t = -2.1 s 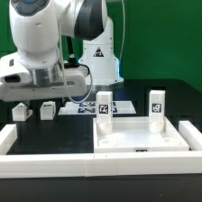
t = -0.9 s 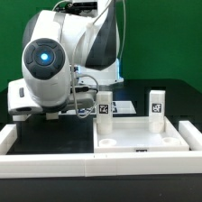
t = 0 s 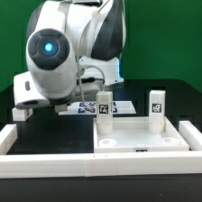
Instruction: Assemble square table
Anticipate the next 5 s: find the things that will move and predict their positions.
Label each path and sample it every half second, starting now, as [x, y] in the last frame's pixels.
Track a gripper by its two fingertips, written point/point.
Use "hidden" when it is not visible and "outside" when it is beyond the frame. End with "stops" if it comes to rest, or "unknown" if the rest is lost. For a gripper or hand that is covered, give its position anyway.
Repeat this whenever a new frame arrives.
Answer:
white table leg: [62, 103] [64, 91] [62, 88] [58, 88] [59, 89] [65, 88] [72, 86] [100, 86] [116, 86] [130, 89] [153, 98]
gripper: [53, 107]/[64, 106] [55, 91]/[67, 89] [55, 93]/[67, 91] [51, 90]/[64, 88] [49, 89]/[63, 88] [56, 85]/[72, 85] [50, 85]/[65, 86] [93, 77]/[110, 76] [107, 82]/[124, 81] [125, 86]/[142, 84] [155, 101]/[172, 100]

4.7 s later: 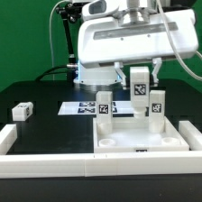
white table leg: [140, 92] [161, 103] [167, 109] [169, 114] [175, 116] [173, 117] [171, 119] stops
white square tabletop: [138, 137] [138, 137] [138, 137] [138, 137] [138, 137] [135, 136] [133, 136] stops
white table leg: [104, 110] [104, 110] [104, 110] [104, 111] [103, 111] [100, 111] [97, 111] stops
white table leg: [157, 109] [157, 109] [157, 109] [157, 109] [155, 109] [151, 108] [147, 107] stops
gripper: [136, 90]/[153, 89] [158, 102]/[175, 100] [158, 107]/[175, 106] [160, 111]/[177, 110] [167, 113]/[184, 112] [166, 117]/[183, 116] [163, 117]/[180, 116] [163, 117]/[179, 117] [156, 119]/[186, 118] [151, 119]/[188, 117] [147, 102]/[184, 99]

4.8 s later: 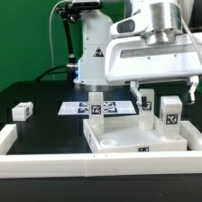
white table leg: [171, 119] [171, 119] [171, 119] [171, 119] [171, 119] [171, 119] [170, 119] [173, 118] [177, 118] [179, 117] [179, 117]
white square tabletop: [133, 136] [133, 136] [133, 136] [133, 136] [133, 136] [135, 136] [137, 135] [144, 133] [146, 133] [149, 133] [149, 133]
white table leg: [96, 111] [96, 111] [96, 111] [96, 111] [97, 111] [98, 111] [102, 109] [115, 106] [114, 107] stops
white table leg: [147, 107] [147, 107] [147, 107] [147, 107] [147, 107] [148, 107] [153, 107] [167, 107] [166, 107] stops
gripper: [147, 105]/[185, 103] [150, 105]/[187, 100] [144, 106]/[180, 100] [149, 110]/[185, 106] [159, 109]/[183, 107] [163, 109]/[180, 108] [164, 109]/[180, 110] [169, 107]/[183, 111] [177, 106]/[186, 112] [176, 105]/[188, 115] [168, 106]/[195, 117]

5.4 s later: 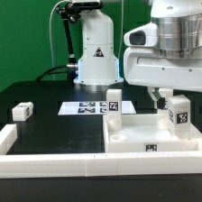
gripper: [165, 108]/[200, 114] [162, 111]/[200, 111] [166, 112]/[196, 109] [172, 112]/[189, 110] [173, 112]/[190, 113] [173, 111]/[188, 115] [174, 111]/[184, 116] [168, 109]/[196, 118] [168, 112]/outside [164, 114]/[200, 113] [166, 116]/[199, 111]

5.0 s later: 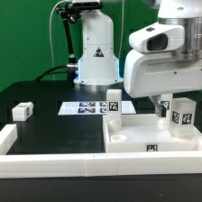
gripper: [166, 116]/[199, 111] [174, 115]/[190, 113] [174, 114]/[191, 114] [174, 113]/[189, 117] [176, 112]/[186, 118] [177, 112]/[184, 118] [172, 108]/[196, 119] [167, 111]/[200, 118] [168, 113]/outside [169, 115]/outside [176, 115]/[192, 114]

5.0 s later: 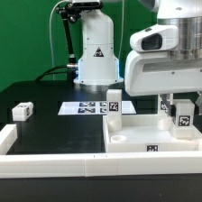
gripper: [176, 115]/[192, 114] [174, 116]/[191, 116] [177, 114]/[191, 117] [178, 113]/[187, 118] [174, 111]/[196, 121] [169, 113]/outside [166, 115]/outside [168, 118]/outside [173, 118]/[196, 115] [175, 117]/[191, 116] [174, 116]/[191, 117]

